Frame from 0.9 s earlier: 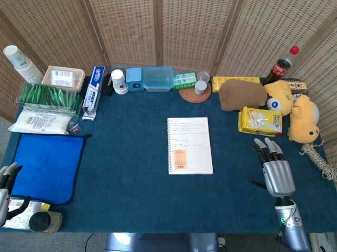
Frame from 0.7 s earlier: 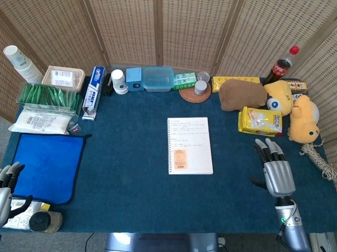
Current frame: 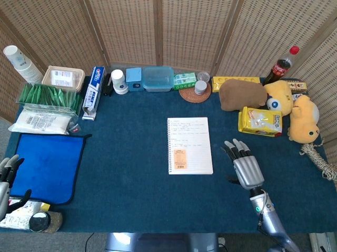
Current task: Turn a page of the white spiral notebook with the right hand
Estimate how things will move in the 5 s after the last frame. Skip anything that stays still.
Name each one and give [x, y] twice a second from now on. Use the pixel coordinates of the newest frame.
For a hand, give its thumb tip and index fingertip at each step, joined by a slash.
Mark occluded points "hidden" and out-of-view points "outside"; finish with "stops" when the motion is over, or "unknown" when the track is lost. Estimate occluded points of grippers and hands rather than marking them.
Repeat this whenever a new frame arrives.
white spiral notebook: [190, 146] [190, 146] [190, 146] [187, 145] [181, 140] [176, 137] [176, 136] [175, 135] [169, 133] [158, 130] [158, 132]
left robot hand: [30, 191]/[24, 159] [30, 191]/[24, 160] [29, 192]/[23, 160] [28, 192]/[21, 161] [27, 192]/[20, 162] [26, 193]/[17, 163] [22, 197]/[13, 166] [21, 200]/[9, 170] [15, 204]/[5, 173] [10, 208]/[2, 178] [19, 205]/[11, 175]
right robot hand: [227, 178]/[221, 148] [222, 176]/[215, 147] [219, 174]/[210, 146] [211, 172]/[204, 144] [198, 166]/[192, 137] [189, 160]/[182, 128] [180, 150]/[173, 115] [161, 141]/[155, 107] [145, 139]/[140, 105] [143, 142]/[136, 109] [167, 144]/[161, 111]

